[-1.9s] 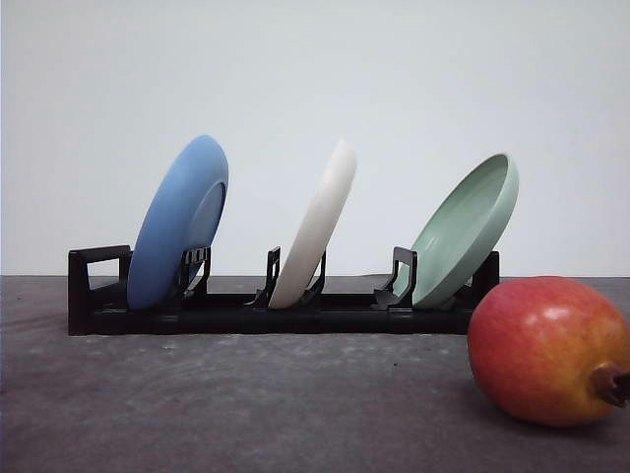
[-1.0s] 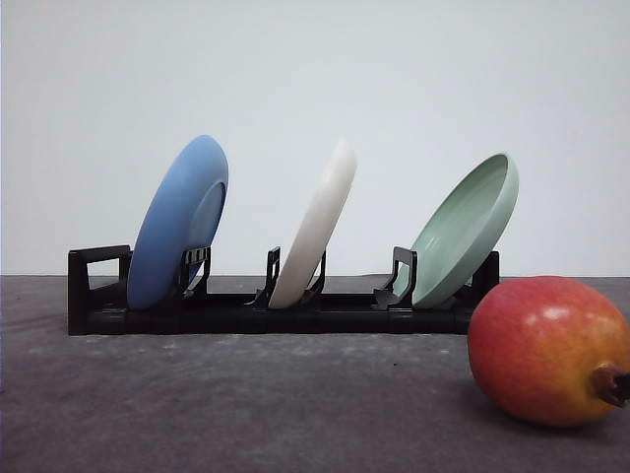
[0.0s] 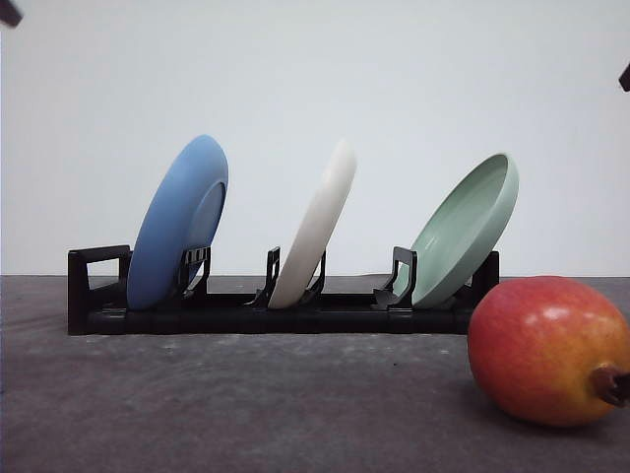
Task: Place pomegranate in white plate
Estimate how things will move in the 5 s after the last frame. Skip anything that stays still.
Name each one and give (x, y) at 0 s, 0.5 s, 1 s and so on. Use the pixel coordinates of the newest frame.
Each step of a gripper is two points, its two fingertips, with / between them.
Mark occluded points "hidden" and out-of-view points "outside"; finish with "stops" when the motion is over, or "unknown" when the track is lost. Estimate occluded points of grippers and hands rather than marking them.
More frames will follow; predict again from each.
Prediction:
white plate: (314, 225) (314, 225) (314, 225) (314, 225) (314, 225) (313, 219) (315, 179) (307, 113) (275, 93) (235, 150) (234, 259)
left gripper: (16, 24)/(21, 17) (83, 37)/(124, 1) (239, 103)/(289, 85) (313, 154)/(364, 149) (330, 183)/(370, 182) (333, 178)/(354, 182) (326, 128)/(351, 131) (321, 54)/(350, 55) outside (228, 80)/(279, 91) (212, 246)/(261, 269)

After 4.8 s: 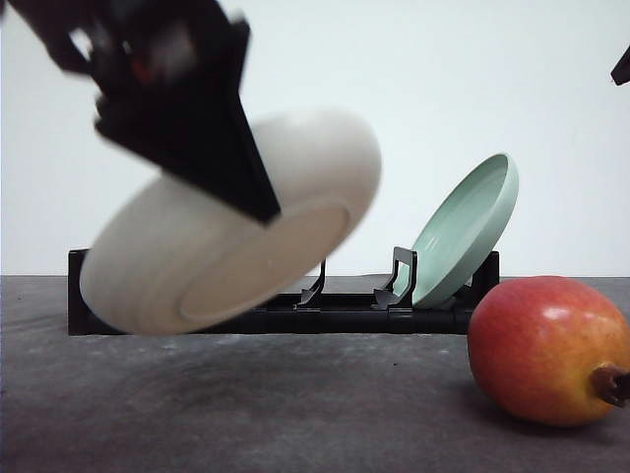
white plate: (231, 222) (240, 332) (228, 378) (226, 382) stops
red pomegranate: (550, 351) (550, 351) (550, 351) (550, 351) (550, 351) (550, 351) (550, 351) (550, 351) (549, 346) (511, 278) (339, 257)
left gripper: (222, 197)/(273, 216) (191, 343)/(239, 374) (132, 356)/(159, 410) (85, 170)/(132, 162) (39, 122)/(62, 112) (8, 96)/(14, 89) (6, 94)/(12, 86) stops
right gripper: (611, 75)/(617, 85) (611, 75)/(617, 85) (611, 75)/(617, 85) (611, 75)/(617, 85) (622, 83)/(625, 92) outside (577, 232)/(628, 251) (496, 303)/(621, 320) (479, 353)/(604, 350) (448, 283)/(568, 278) (284, 262)/(389, 258)

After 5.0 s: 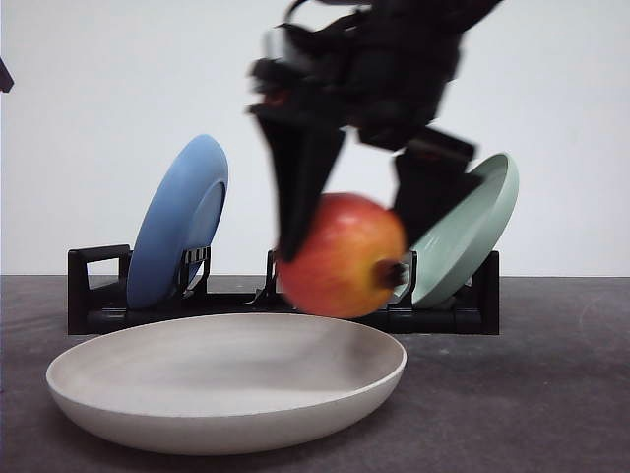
red pomegranate: (342, 255) (307, 284) (273, 314) (252, 331) stops
right gripper: (286, 260)/(391, 256) (248, 289)/(359, 283) (209, 317)/(326, 310) (231, 306)/(347, 304) (364, 222)/(465, 236) (498, 138)/(584, 169) (554, 134)/(590, 149) (566, 137)/(575, 145) stops

